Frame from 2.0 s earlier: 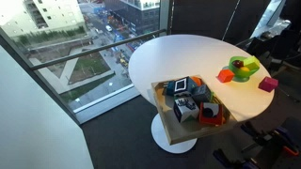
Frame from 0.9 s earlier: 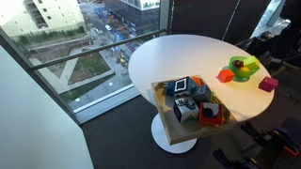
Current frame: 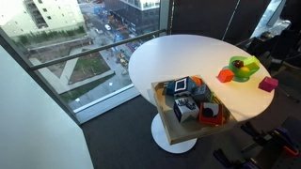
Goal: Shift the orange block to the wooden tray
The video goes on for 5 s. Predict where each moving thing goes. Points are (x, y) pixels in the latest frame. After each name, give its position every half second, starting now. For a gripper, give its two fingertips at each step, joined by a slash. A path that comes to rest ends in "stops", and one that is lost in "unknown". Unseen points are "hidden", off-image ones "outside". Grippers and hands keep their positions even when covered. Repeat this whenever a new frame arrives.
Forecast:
gripper: (285, 58)/(274, 70) (283, 60)/(270, 70) (264, 63)/(250, 71) (251, 63)/(238, 70) (249, 65)/(236, 72) (249, 66)/(235, 72) (247, 68)/(233, 74) (241, 70)/(227, 75) (235, 70)/(222, 74) (233, 69)/(220, 73) (232, 70)/(219, 73)

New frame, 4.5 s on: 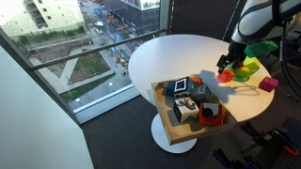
orange block: (225, 76) (225, 76) (226, 76) (226, 77) (225, 77) (225, 77) (225, 77) (225, 77) (223, 76) (220, 72) (213, 69)
gripper: (233, 69)/(220, 73) (232, 69)/(219, 73) (234, 69)/(221, 73) (236, 69)/(224, 72) (238, 69)/(225, 72) (235, 70)/(223, 73) (234, 71)/(221, 74) (230, 74)/(221, 76) (228, 73)/(221, 75) (224, 70)/(218, 72) (217, 67)/(210, 69)

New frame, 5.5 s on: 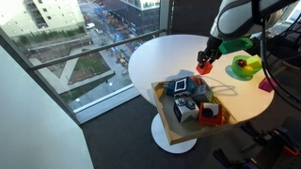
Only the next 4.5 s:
orange block: (204, 68) (197, 71) (193, 74) (190, 76) (194, 82) (191, 82) (188, 81) (184, 80) stops
blue patterned cube: (184, 87) (184, 87) (184, 87) (184, 87) (185, 91) (181, 95) (177, 96) (172, 97) stops
black and white patterned cube: (186, 109) (186, 109) (186, 109) (186, 109) (186, 115) stops
gripper: (209, 66)/(201, 68) (201, 68)/(194, 70) (195, 70)/(188, 72) (194, 73)/(187, 76) (197, 78)/(190, 82) (204, 78)/(193, 85) (207, 70)/(193, 78) (217, 66)/(203, 74) (236, 60)/(222, 68) (255, 51)/(243, 59)

